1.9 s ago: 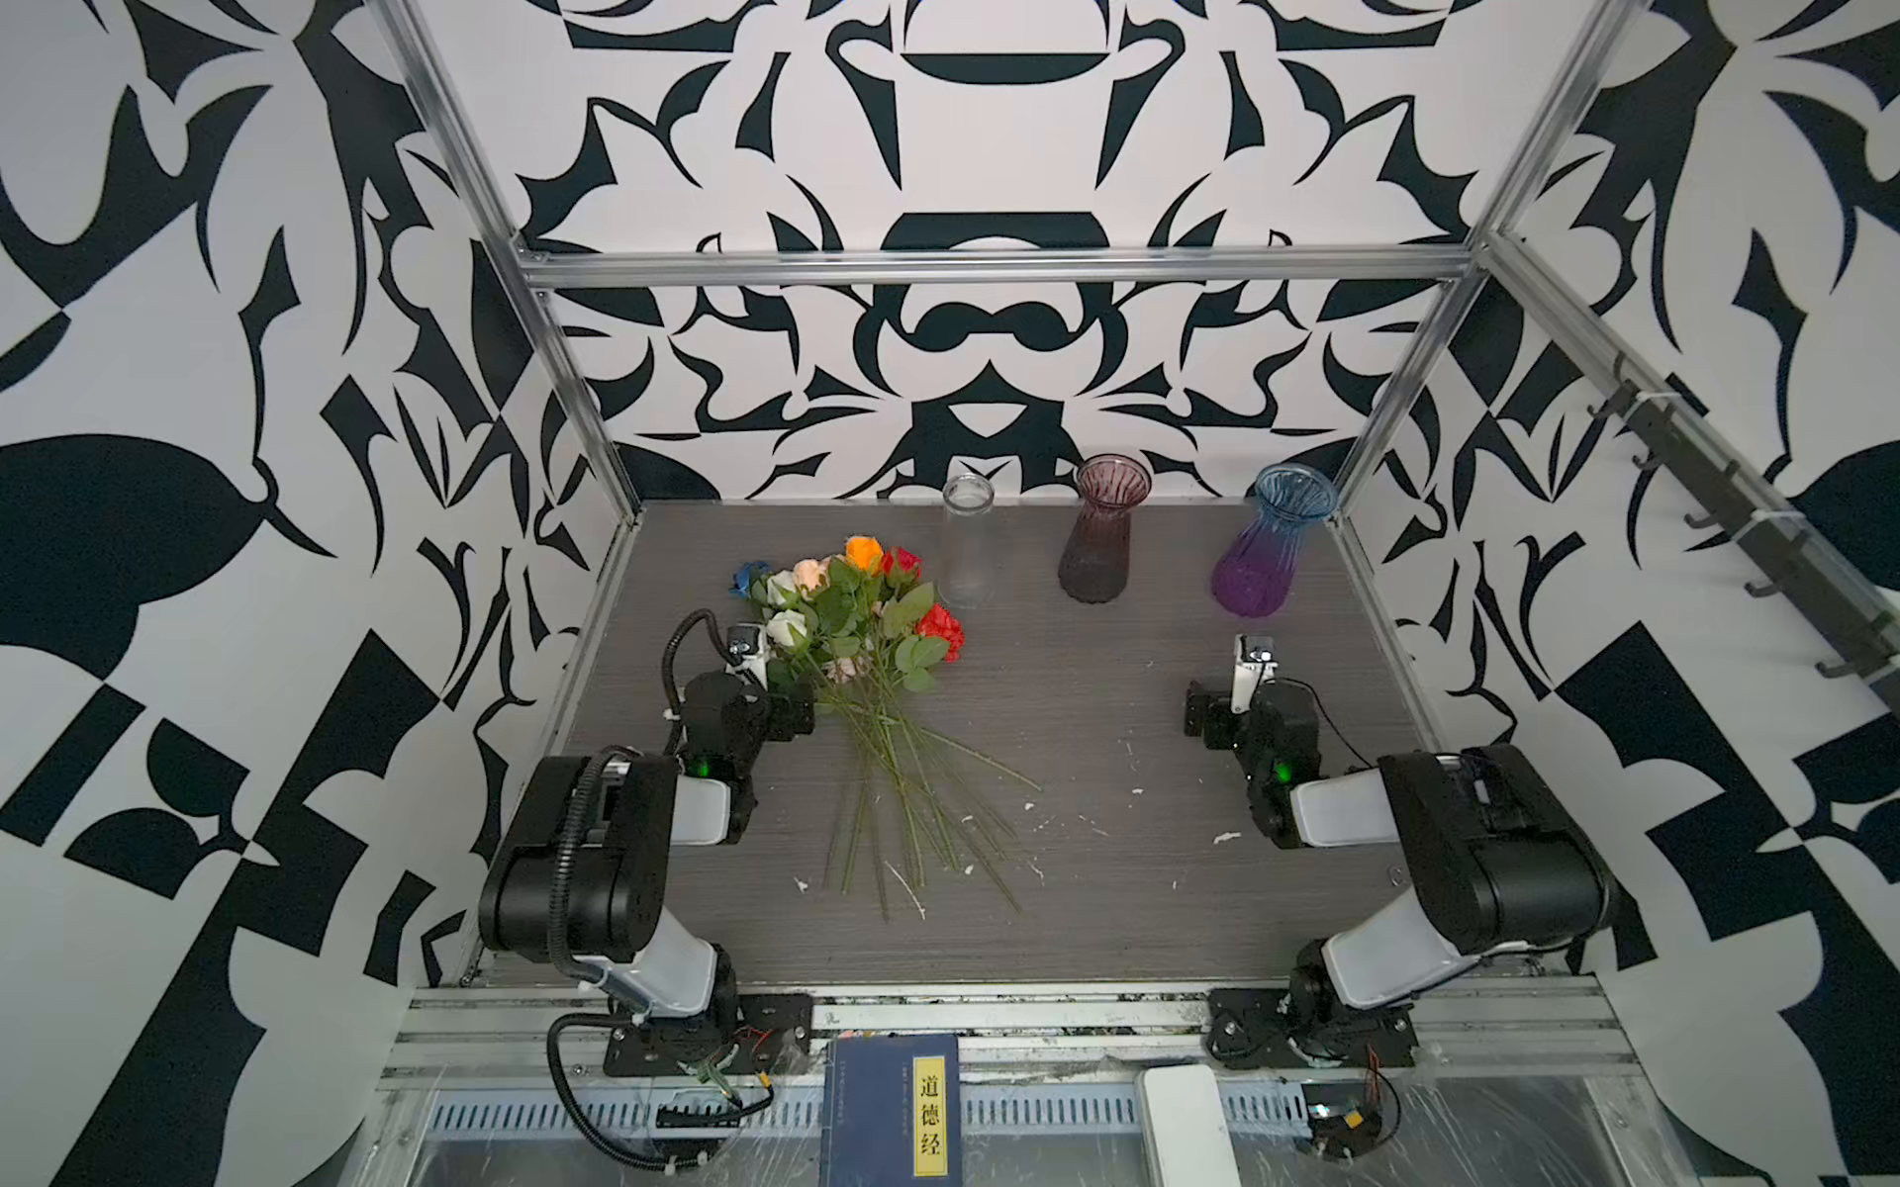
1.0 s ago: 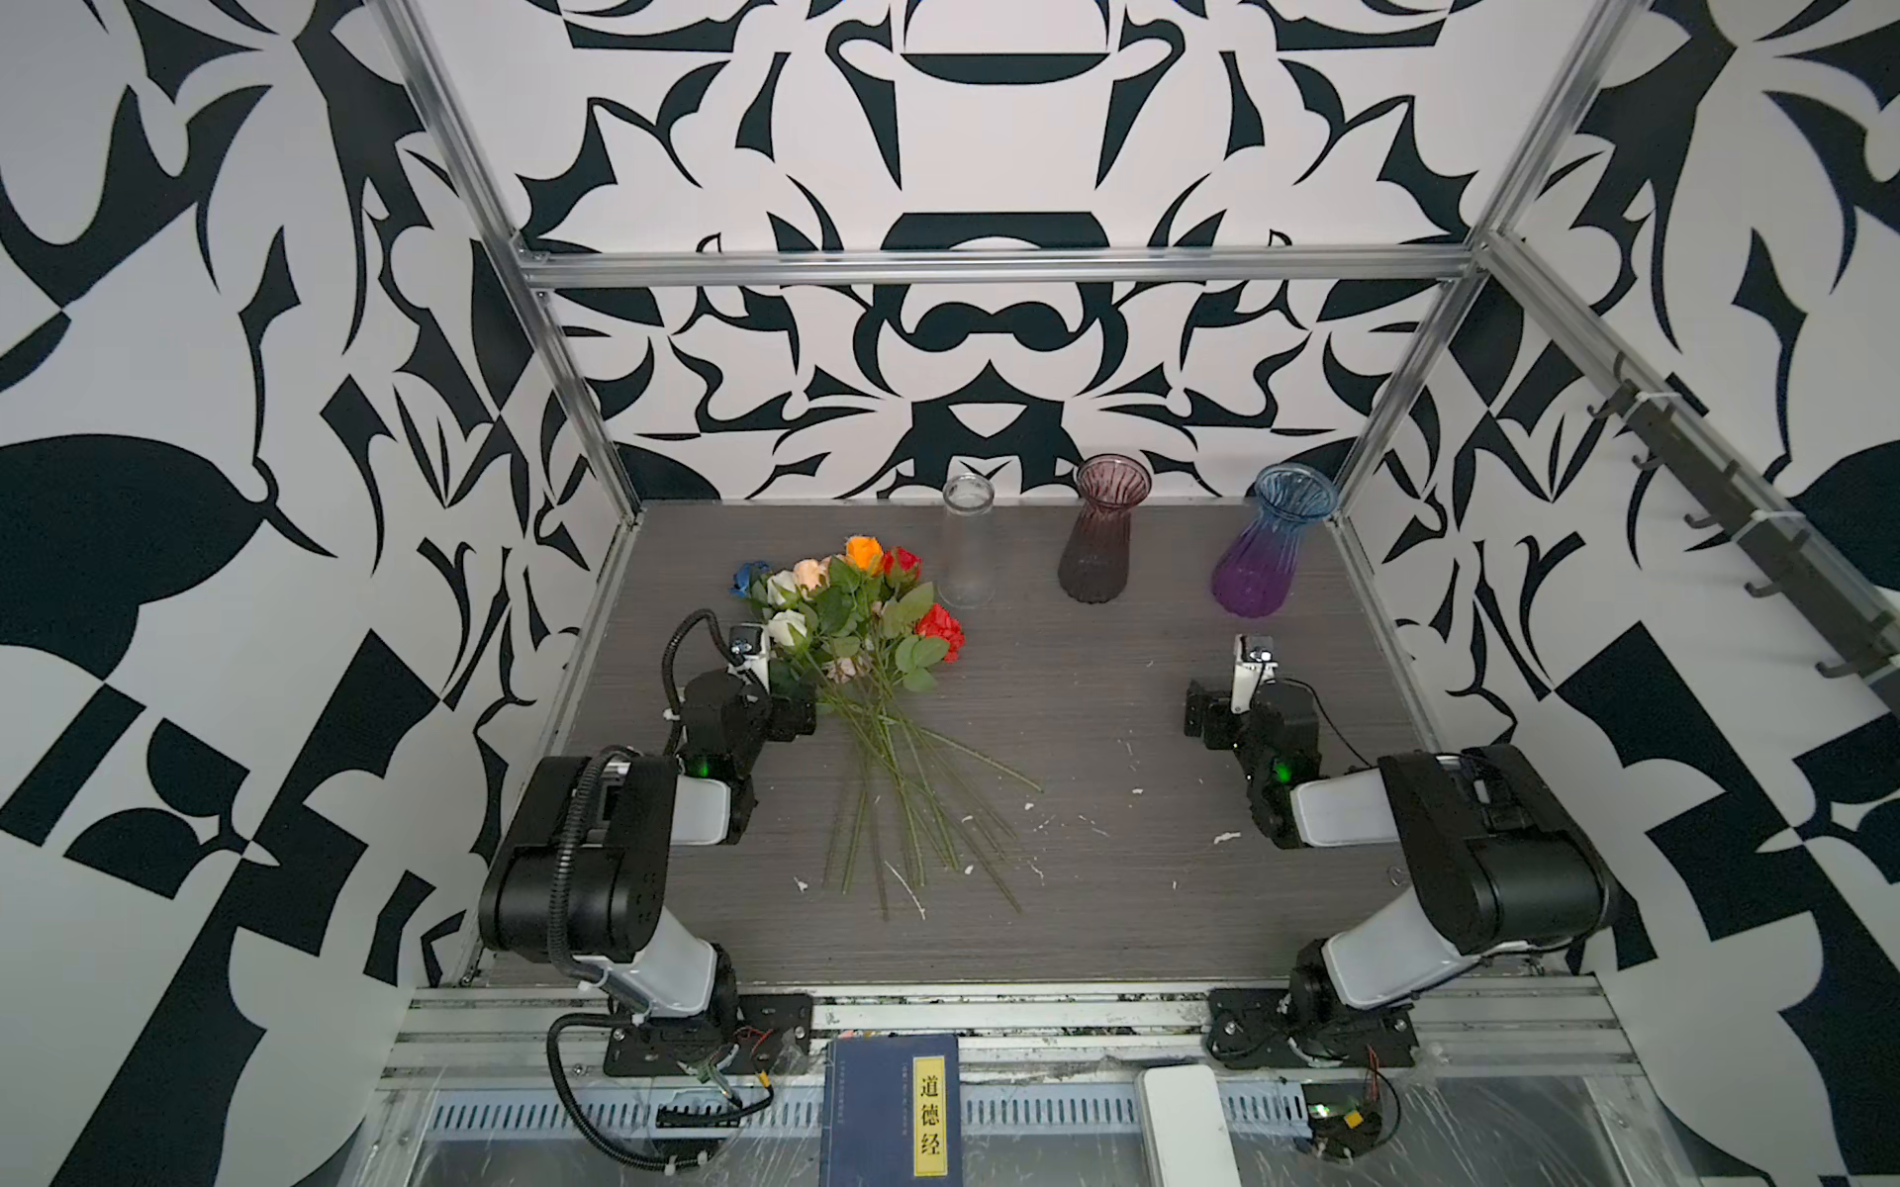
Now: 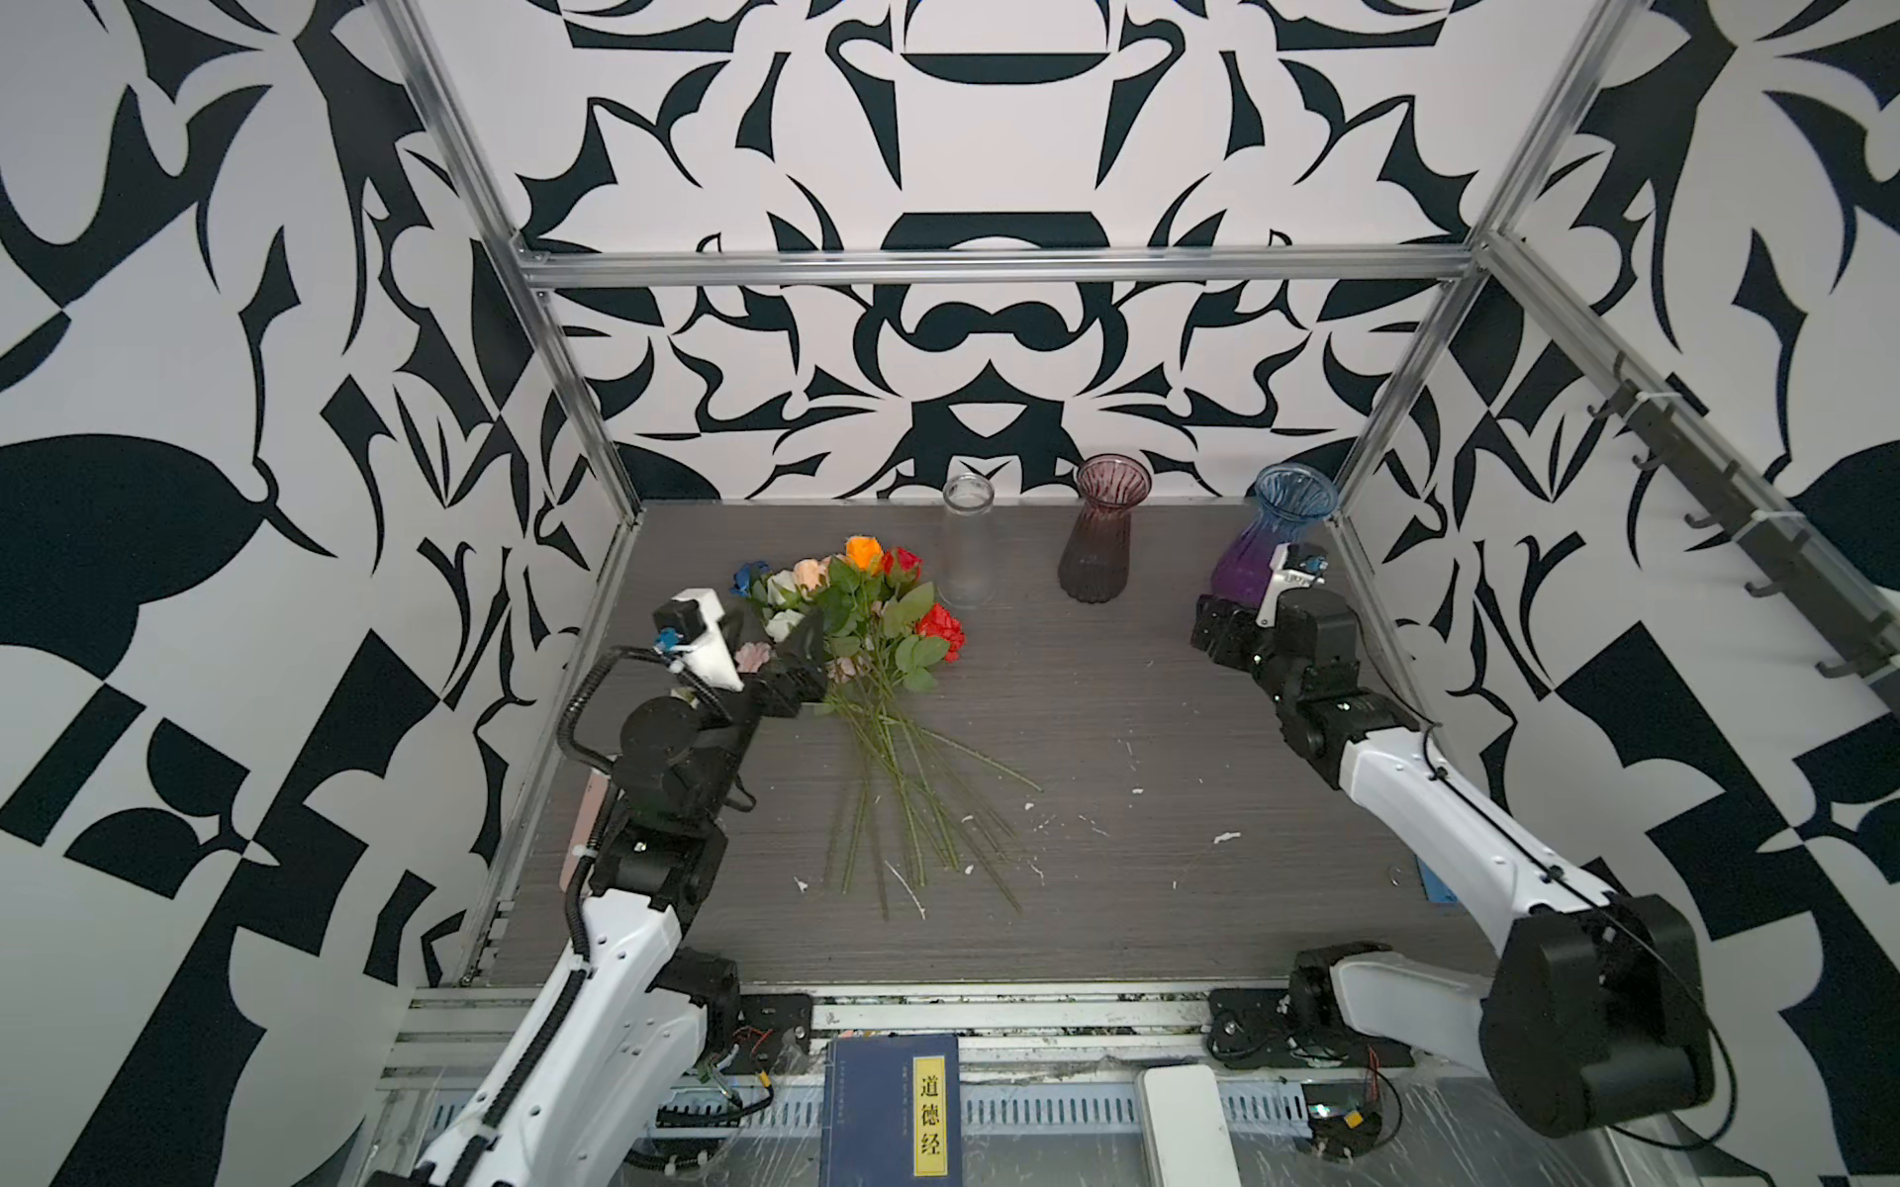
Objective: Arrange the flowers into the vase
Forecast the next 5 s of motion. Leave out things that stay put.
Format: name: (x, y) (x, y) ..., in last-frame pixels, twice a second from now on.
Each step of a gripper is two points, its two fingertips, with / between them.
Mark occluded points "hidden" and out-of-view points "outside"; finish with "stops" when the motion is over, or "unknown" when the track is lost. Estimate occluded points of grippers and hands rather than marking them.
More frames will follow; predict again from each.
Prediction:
clear glass vase: (968, 534) (968, 534) (968, 534) (968, 534) (968, 534) (975, 545) (985, 560) (998, 573) (1020, 592) (1037, 625) (1050, 666)
left gripper: (807, 668)/(825, 680) (828, 697)/(851, 707) (838, 722)/(865, 729) (834, 722)/(861, 728) (829, 716)/(859, 722) (825, 713)/(855, 719) (821, 710)/(851, 716) (817, 709)/(847, 715) (810, 709)/(842, 715) stops
right gripper: (1193, 611)/(1208, 599) (1087, 586)/(1106, 569) (992, 514)/(1013, 492) (975, 508)/(991, 482) (969, 500)/(984, 480) (975, 501)/(986, 486) (985, 514)/(996, 499) (993, 526)/(1005, 511) (1012, 548)/(1024, 533) (1035, 585)/(1047, 568) (1058, 629)/(1070, 610)

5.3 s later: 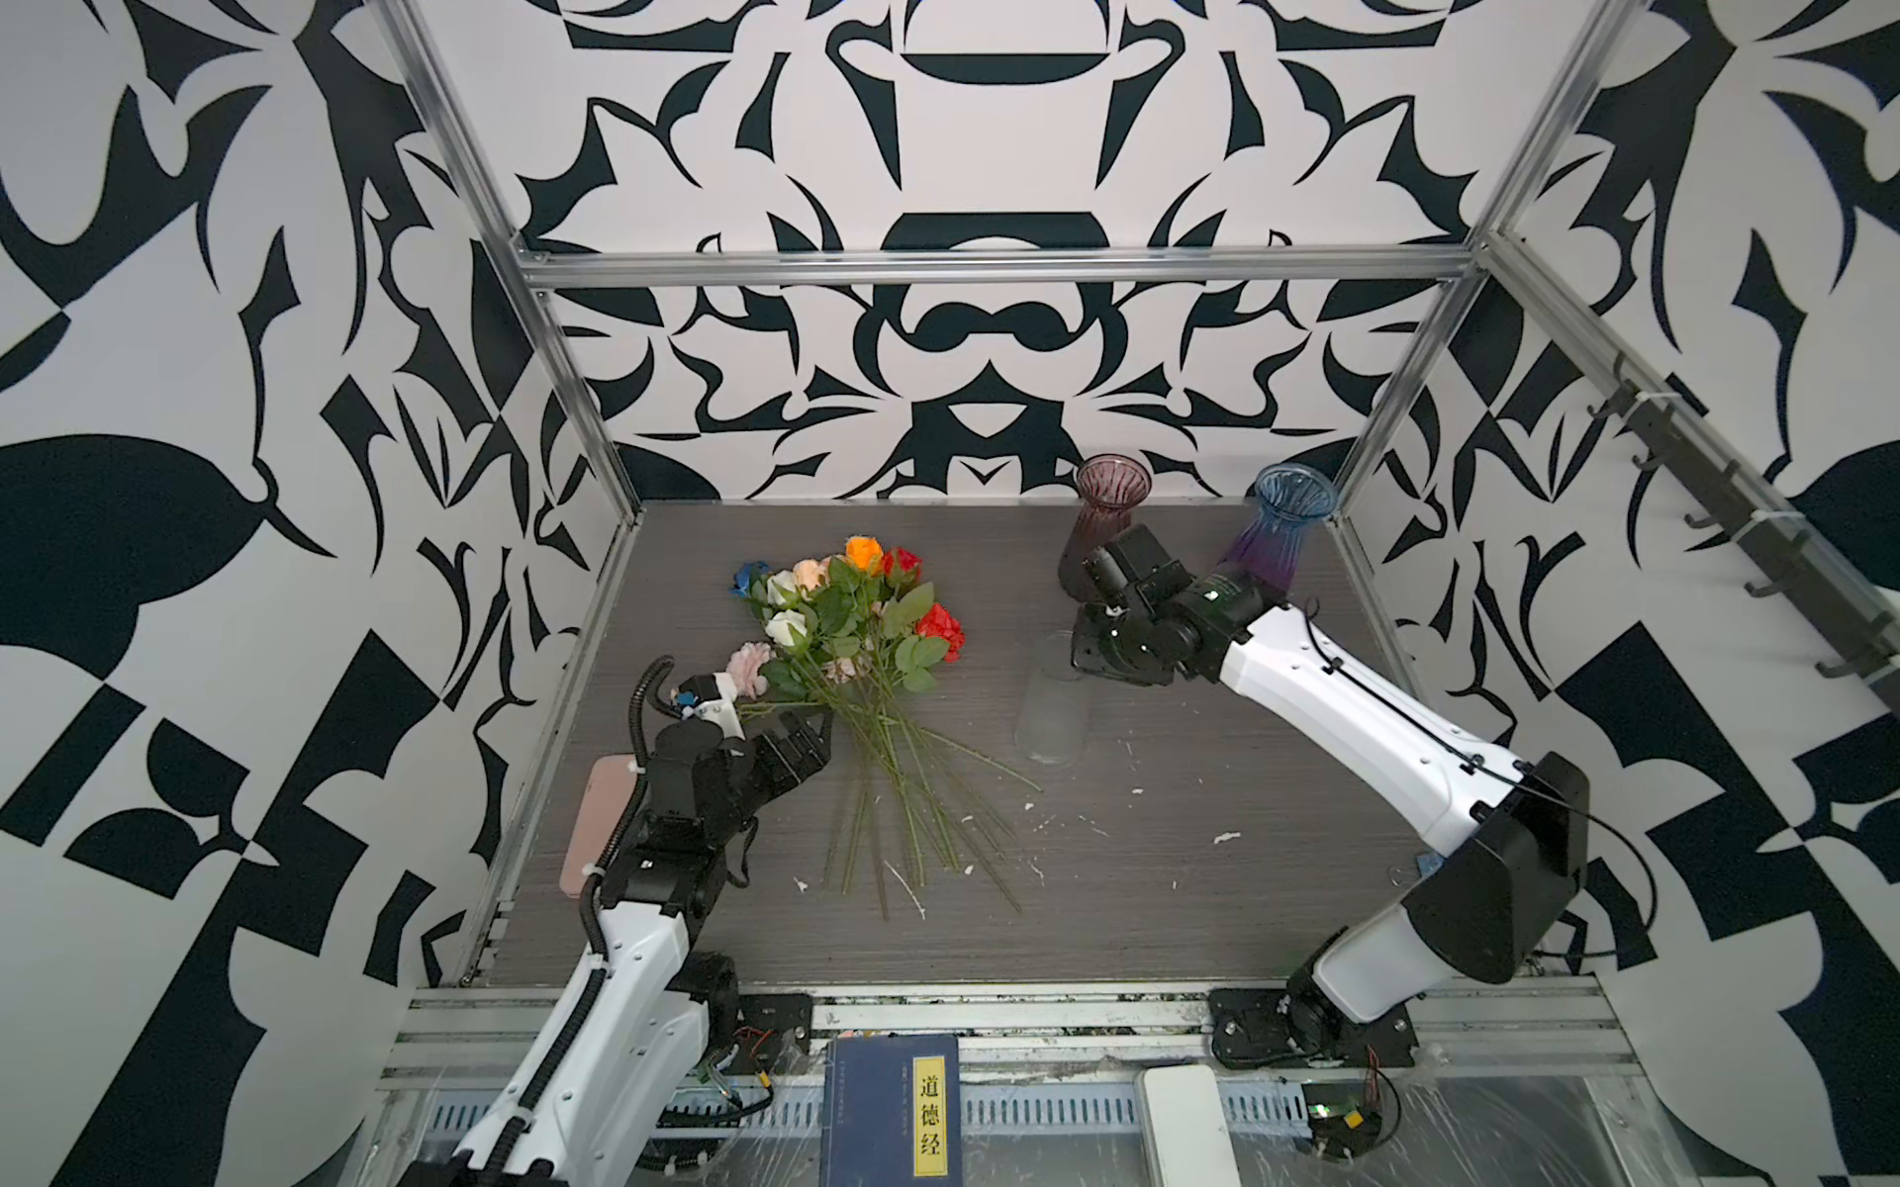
red rose: (897, 694) (897, 694) (897, 694) (897, 694) (897, 694) (895, 690) (884, 666) (870, 601) (870, 574) (848, 517) (828, 467)
white rose: (873, 751) (873, 751) (873, 751) (873, 751) (873, 751) (870, 753) (856, 768) (831, 801) (831, 801) (831, 806) (826, 823)
white rose with leaves: (846, 703) (846, 703) (846, 703) (846, 703) (846, 703) (842, 703) (823, 701) (783, 704) stops
peach rose: (864, 685) (864, 685) (864, 685) (864, 685) (864, 685) (863, 680) (857, 652) (845, 602) (832, 588) (767, 624) (742, 720)
left gripper: (799, 709)/(831, 715) (766, 703)/(825, 706) (812, 677)/(861, 691) (854, 657)/(895, 684) (867, 653)/(898, 678) (878, 659)/(890, 668) (873, 629)/(885, 638) (872, 588)/(884, 597) (856, 551)/(868, 560) (841, 493)/(853, 502) (848, 469)/(860, 478)
right gripper: (1072, 656)/(1084, 635) (1131, 617)/(1158, 593) (1180, 711)/(1210, 688) (1170, 783)/(1205, 757) stops

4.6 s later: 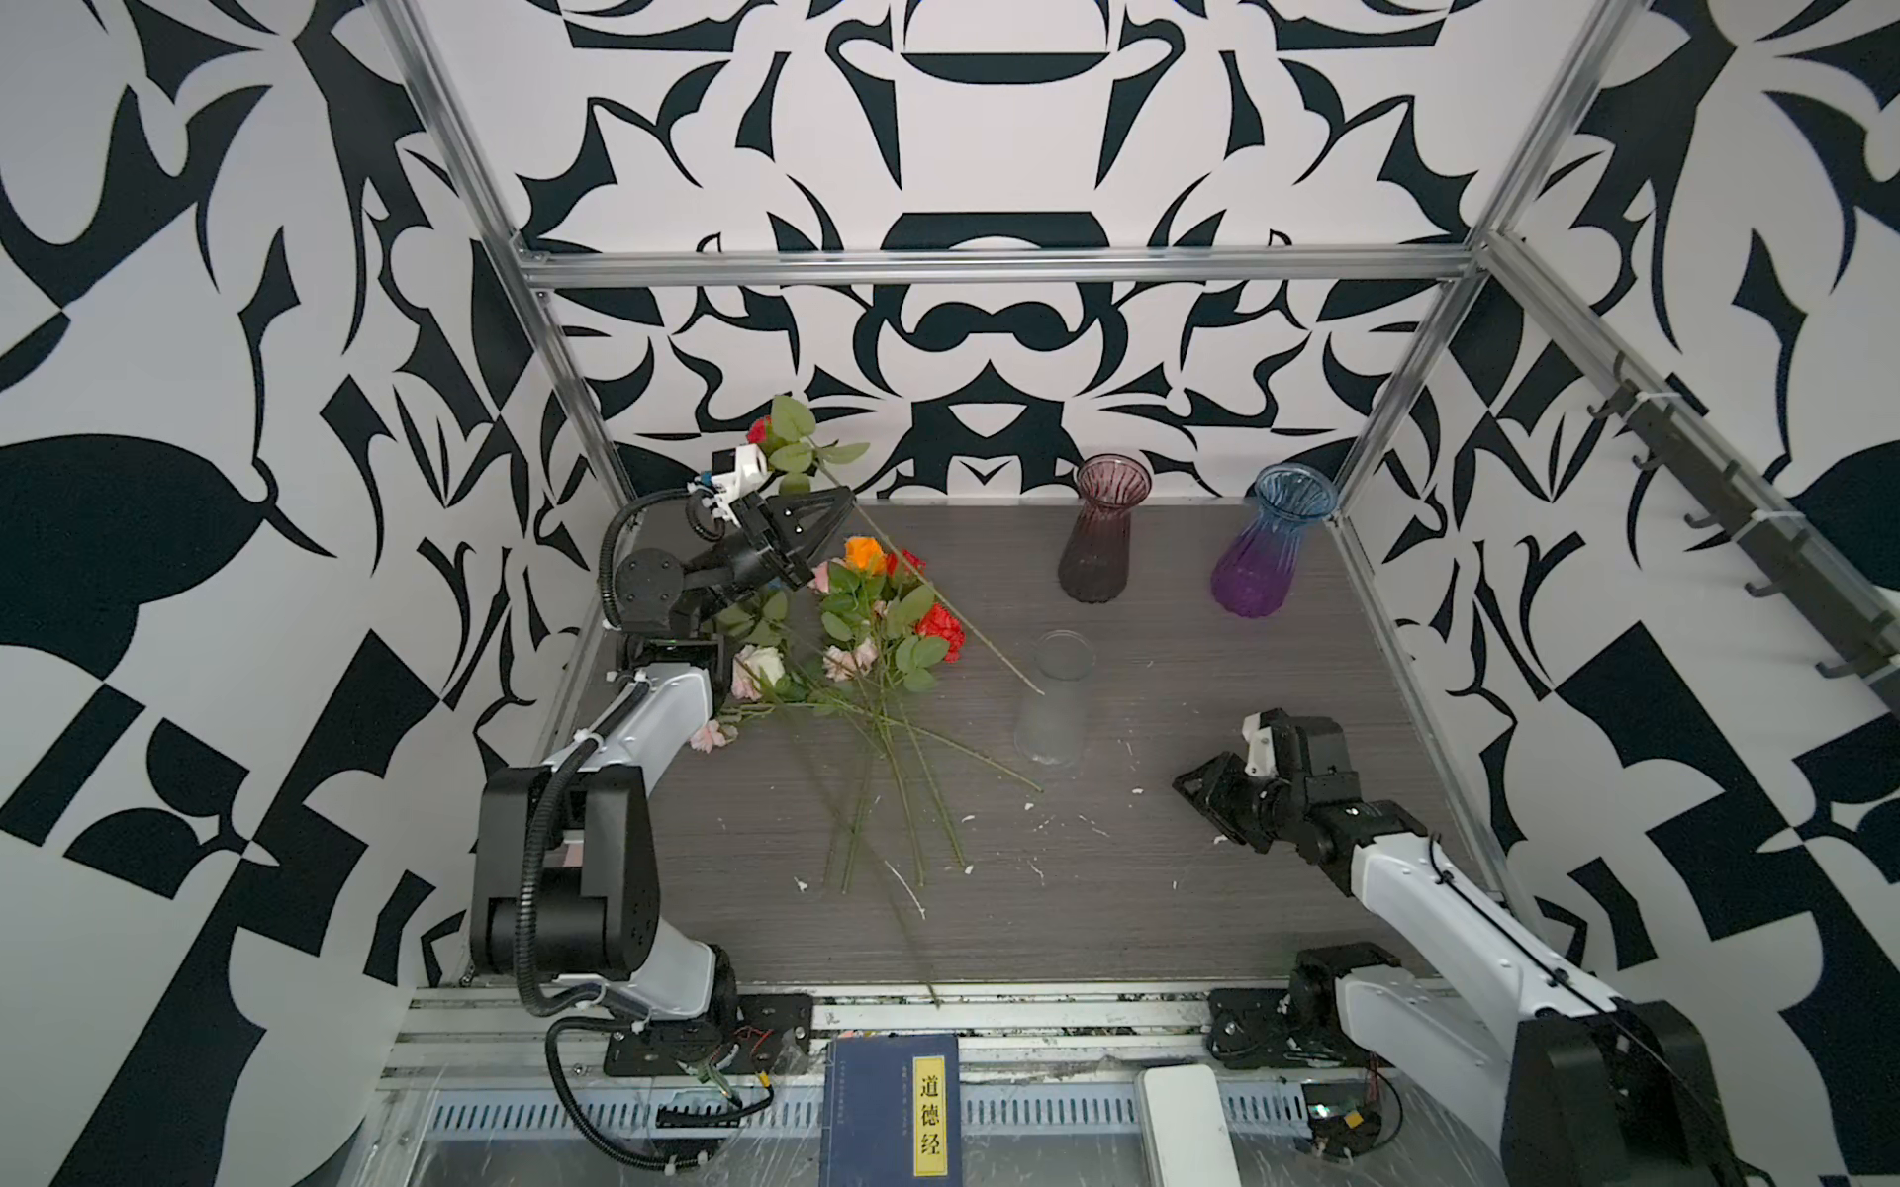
red rose: (846, 513) (825, 460) (906, 438) (951, 415) (956, 396) (949, 383) (961, 403) (995, 488) (1009, 555) stops
peach rose: (757, 638) (739, 733) stops
left gripper: (840, 490)/(852, 499) (849, 466)/(861, 475) (938, 480)/(952, 487) (988, 472)/(1002, 478) (996, 452)/(1011, 458) (995, 445)/(1010, 451) (1005, 459)/(1020, 465) (1015, 507)/(1043, 516) (953, 545)/(1004, 560) (814, 609)/(858, 624) (773, 678)/(816, 693)

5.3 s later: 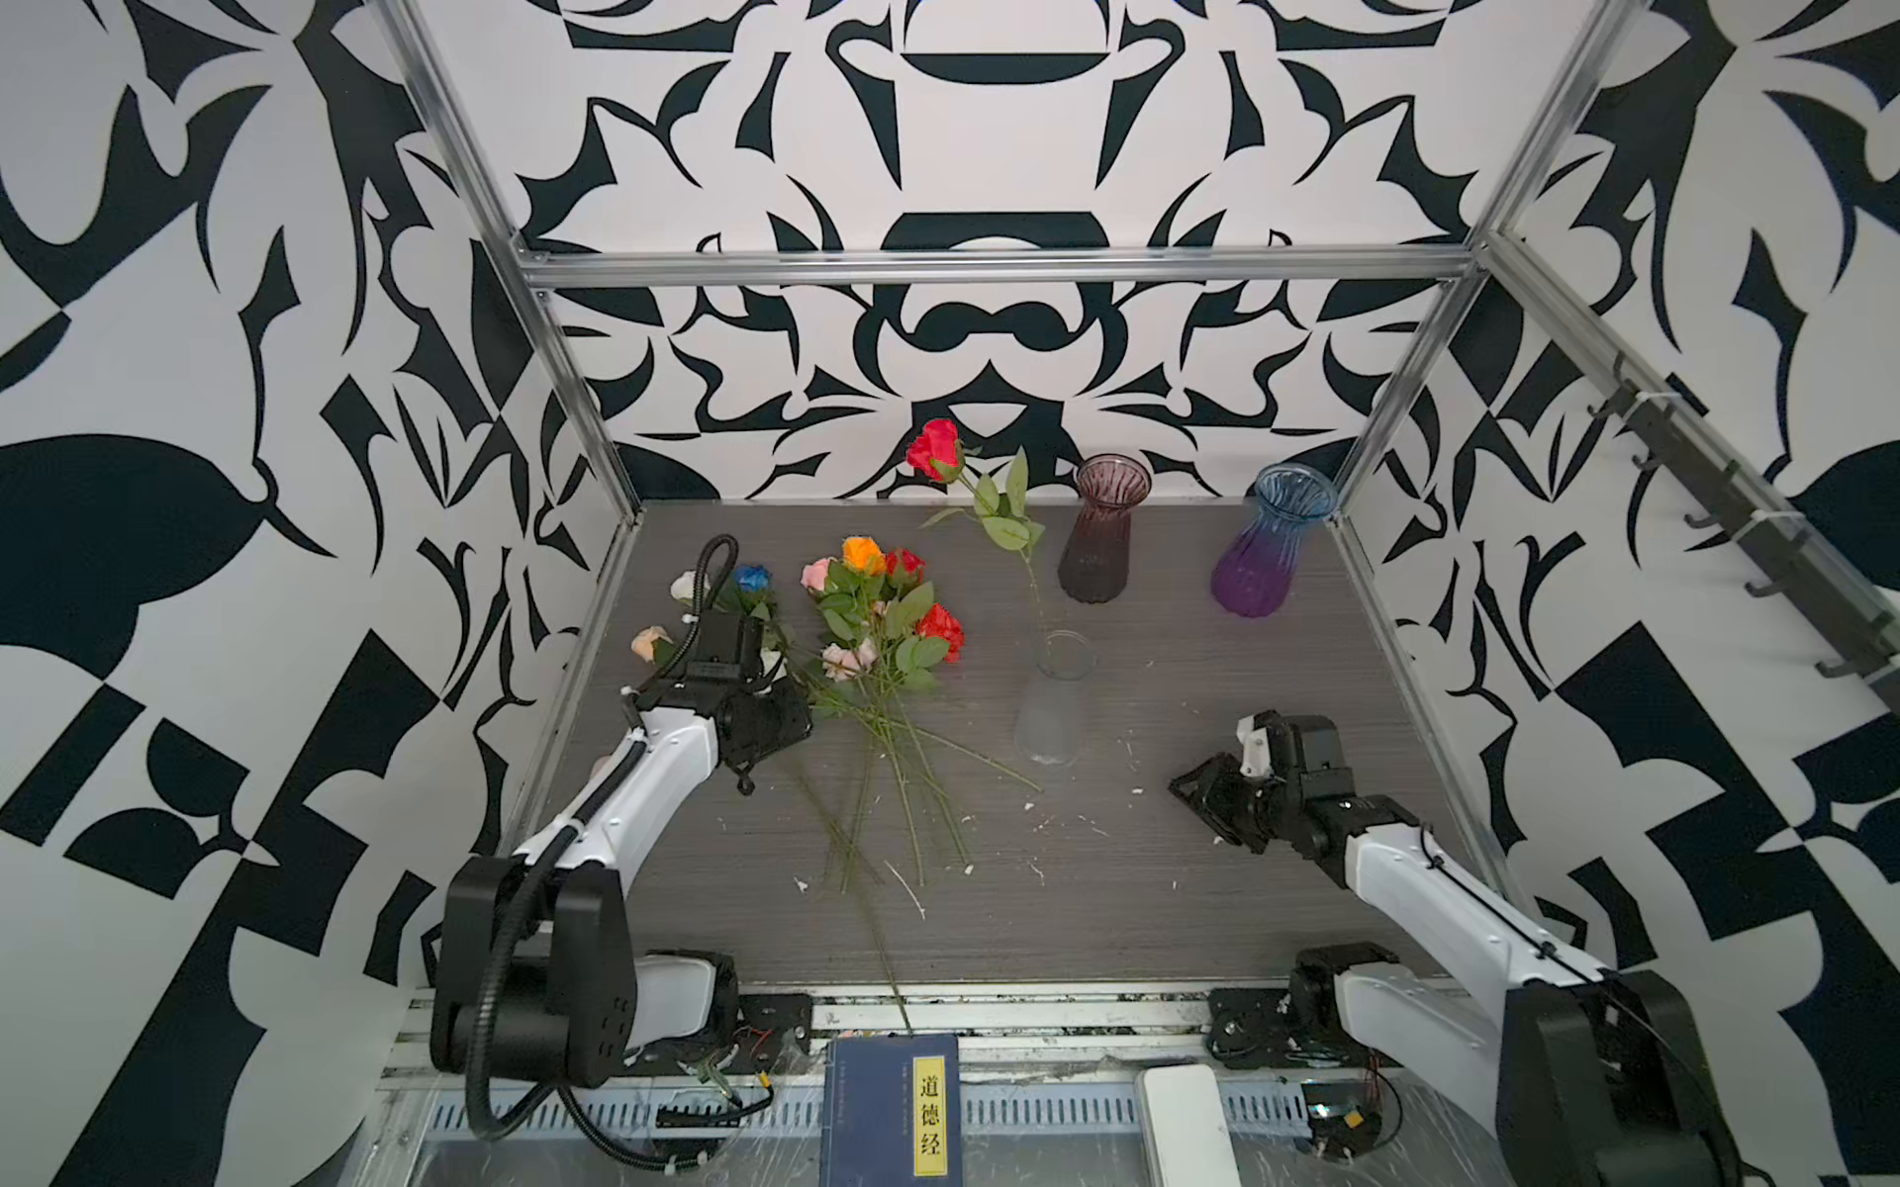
white rose: (825, 825) (825, 825) (825, 825) (838, 724) (872, 577) (948, 486) (1019, 438) (1077, 401) (1088, 419) (1083, 502) (1048, 559)
left gripper: (775, 691)/(816, 709) (766, 712)/(807, 724) (778, 721)/(793, 730) (781, 627)/(796, 636) (812, 489)/(827, 498) (903, 397)/(919, 406) (1002, 360)/(1019, 367) (1083, 330)/(1101, 336) (1095, 344)/(1113, 350) (1096, 399)/(1130, 407) (1003, 509)/(1063, 521)

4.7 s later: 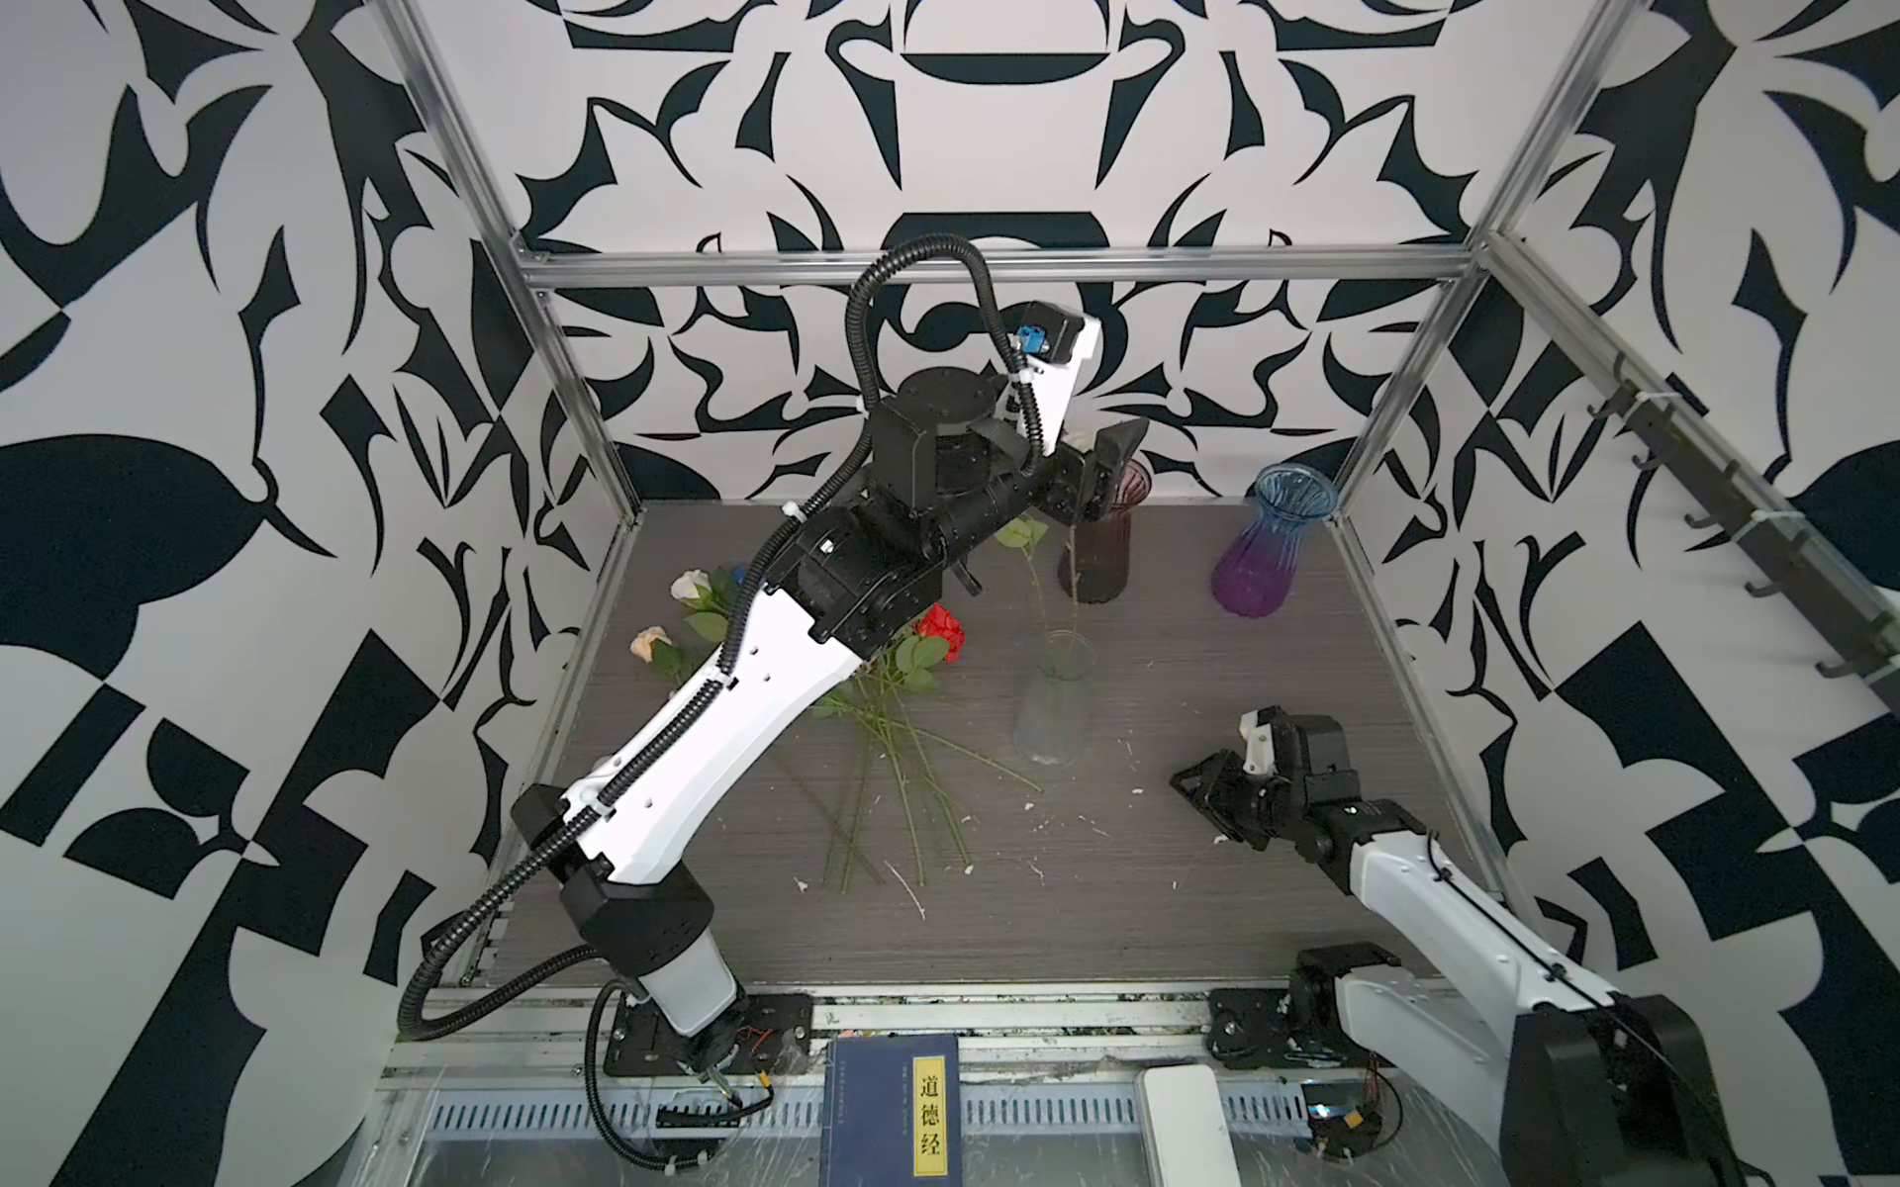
white rose: (1063, 546) (1037, 567) stops
white rose with leaves: (769, 709) (769, 709) (769, 709) (769, 709) (769, 709) (769, 709) (769, 709) (778, 662) (888, 468) (1065, 355) (1208, 405)
left gripper: (1081, 412)/(1146, 424) (951, 574)/(1008, 585) (882, 642)/(932, 657) (820, 637)/(862, 664) (764, 581)/(803, 616) (767, 590)/(800, 621) (781, 613)/(797, 626) (772, 582)/(784, 591) (891, 464)/(905, 471) (1059, 414)/(1075, 422) (1167, 472)/(1185, 484)

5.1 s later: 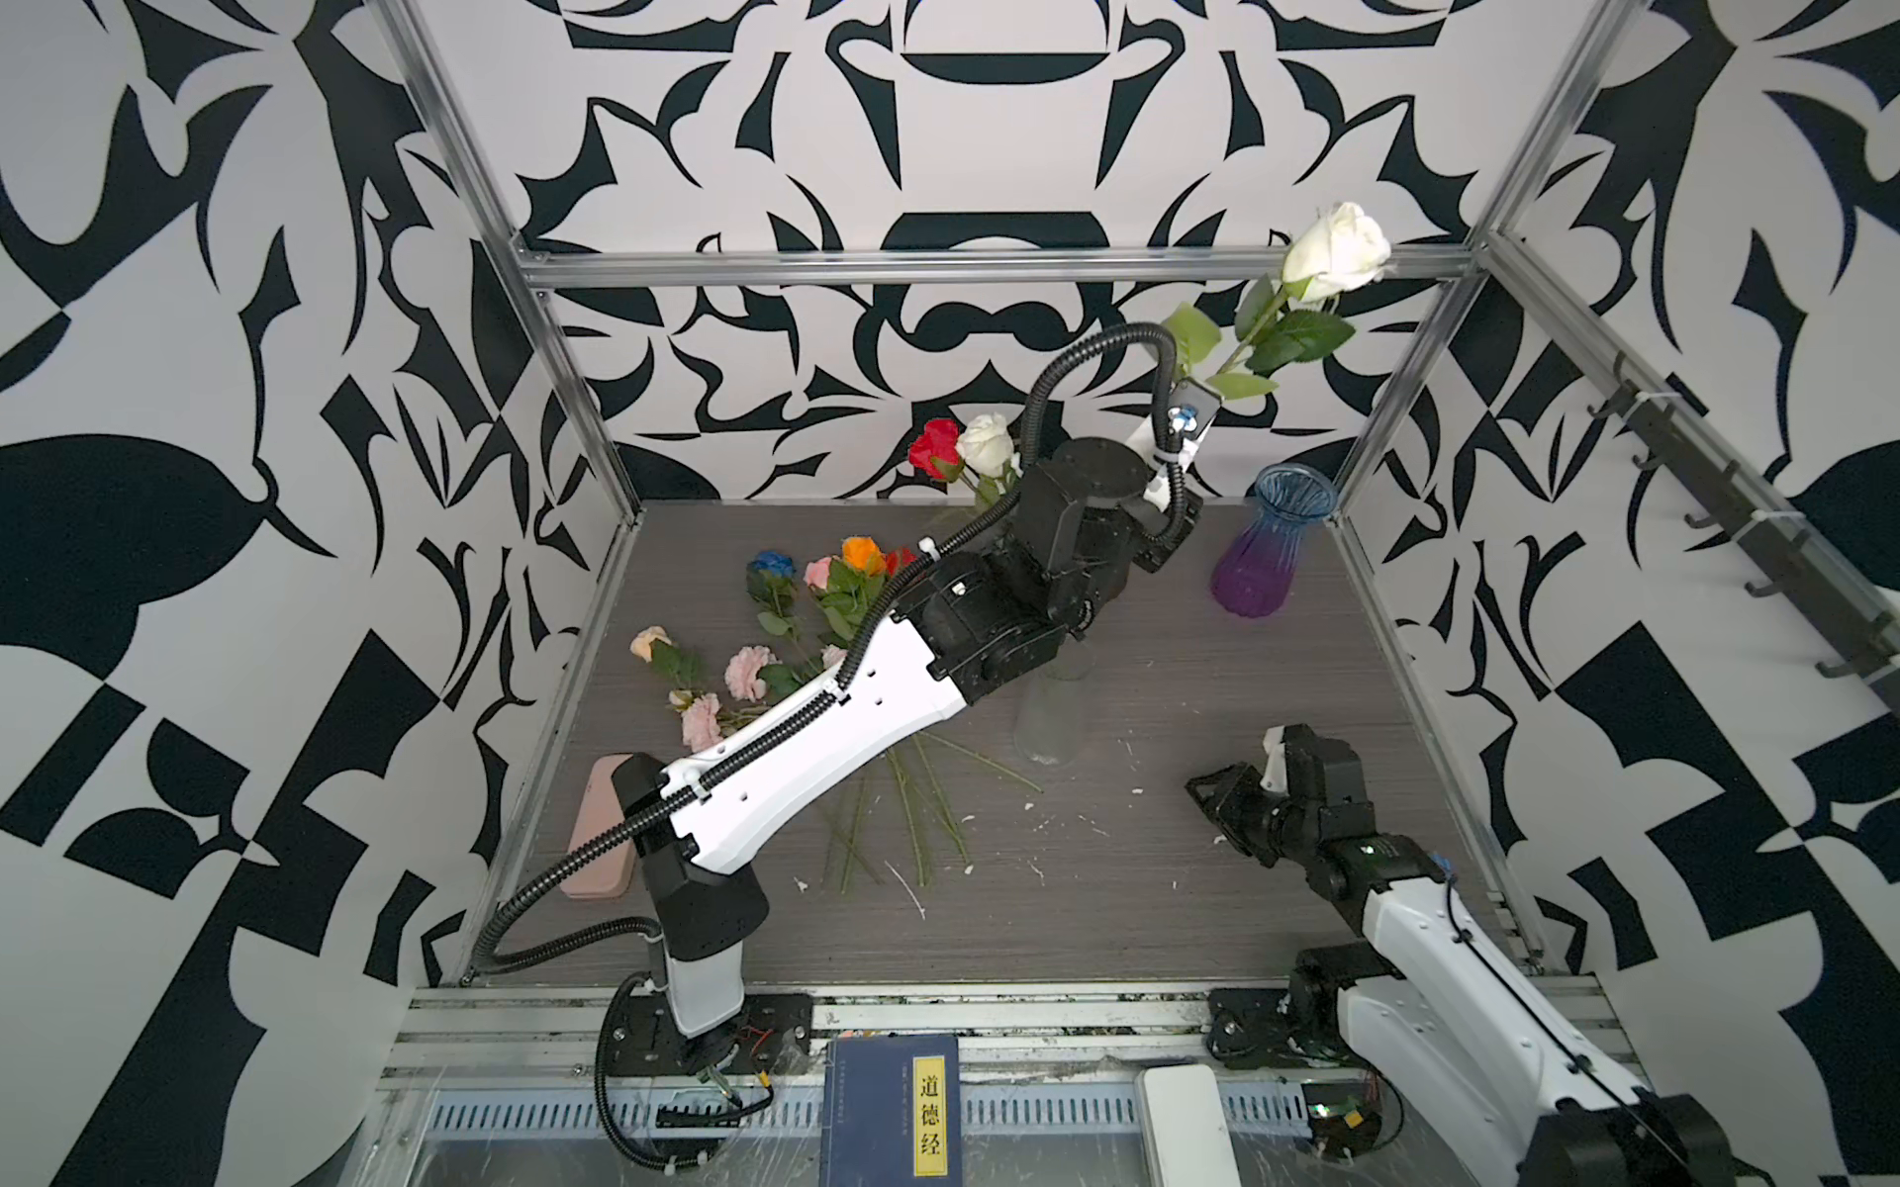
white rose with leaves: (1205, 415) (1176, 454) (1182, 371) (1176, 454) (1155, 521) (1131, 555) (1113, 546) stops
left gripper: (1164, 481)/(1182, 493) (1146, 502)/(1164, 513) (1143, 454)/(1161, 466) (1146, 502)/(1164, 513) (1098, 520)/(1142, 539) (974, 535)/(1027, 550) (805, 585)/(851, 593) (774, 662)/(818, 687) (751, 706)/(790, 735) (752, 699)/(789, 727) (760, 704)/(782, 719)

